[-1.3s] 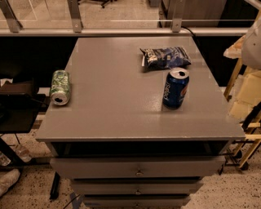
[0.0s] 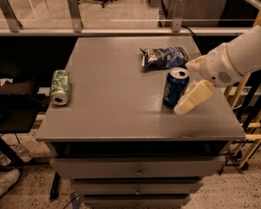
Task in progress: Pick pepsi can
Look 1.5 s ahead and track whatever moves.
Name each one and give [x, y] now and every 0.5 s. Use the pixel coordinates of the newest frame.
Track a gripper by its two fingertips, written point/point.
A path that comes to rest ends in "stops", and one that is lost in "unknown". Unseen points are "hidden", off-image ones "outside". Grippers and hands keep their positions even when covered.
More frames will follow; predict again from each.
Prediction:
blue pepsi can: [176, 88] [175, 89] [173, 89] [181, 79]
white robot gripper with yellow fingers: [177, 111]/[187, 65] [170, 103]/[179, 70] [162, 95]/[170, 75] [170, 82]/[175, 63]

